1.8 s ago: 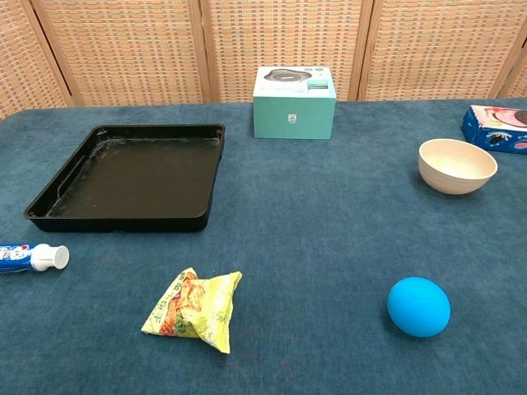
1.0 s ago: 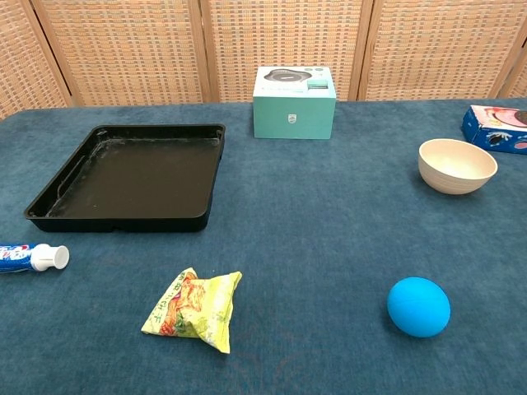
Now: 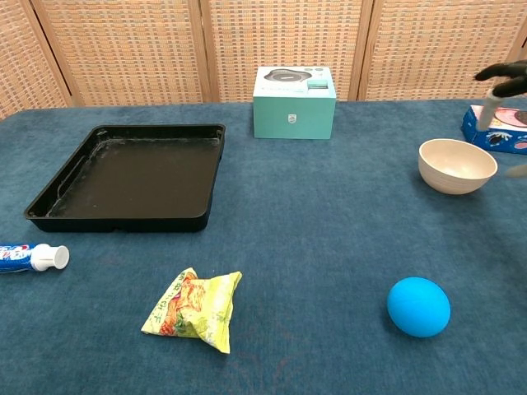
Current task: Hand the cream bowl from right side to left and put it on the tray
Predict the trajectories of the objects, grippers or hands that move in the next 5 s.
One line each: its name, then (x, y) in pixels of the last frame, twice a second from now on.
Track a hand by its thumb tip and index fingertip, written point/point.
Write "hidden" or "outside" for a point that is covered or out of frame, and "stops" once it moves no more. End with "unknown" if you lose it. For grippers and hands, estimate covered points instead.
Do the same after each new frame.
cream bowl: (457, 166) (457, 166) (457, 166) (457, 166) (457, 166) (445, 155) (430, 151) (333, 148) (292, 169) (277, 174) (276, 174)
blue ball: (418, 307) (418, 307) (418, 307) (418, 307) (418, 307) (418, 307) (418, 307) (418, 307) (415, 309) (406, 322) (416, 334)
right robot hand: (508, 173)/(482, 128) (460, 174)/(450, 146) (459, 179)/(452, 160) (461, 186)/(455, 169) (458, 188)/(456, 174) (455, 185)/(459, 174) (430, 179)/(434, 168) (339, 179)/(341, 166) (299, 199)/(300, 186) (299, 204)/(265, 147) (349, 162)/(311, 76)

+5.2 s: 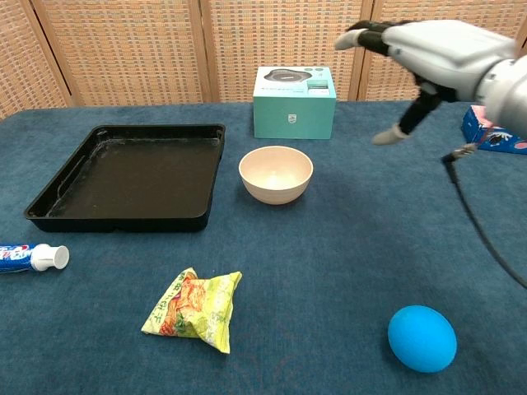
cream bowl: (276, 174) (276, 174) (276, 174) (276, 174) (276, 174) (276, 174) (276, 174) (276, 174) (272, 161) (233, 133) (123, 143)
blue ball: (422, 338) (444, 353) (451, 359) stops
left robot hand: outside outside outside (105, 135)/(126, 105) (185, 165)/(201, 140) (221, 184)/(235, 160) (237, 194)/(249, 174) (244, 199)/(253, 181) (244, 184)/(247, 175) (207, 158)/(209, 150) (99, 170)/(100, 160)

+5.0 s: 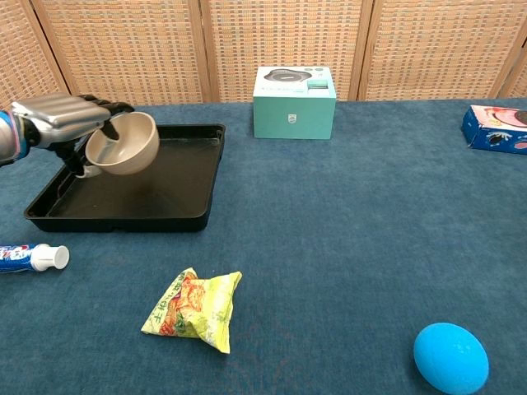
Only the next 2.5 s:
cream bowl: (123, 143) (121, 153) (129, 158) (132, 159) (135, 161) (137, 162)
left robot hand: (99, 170)/(100, 160) (100, 179)/(100, 169) (108, 183)/(108, 172) outside outside outside

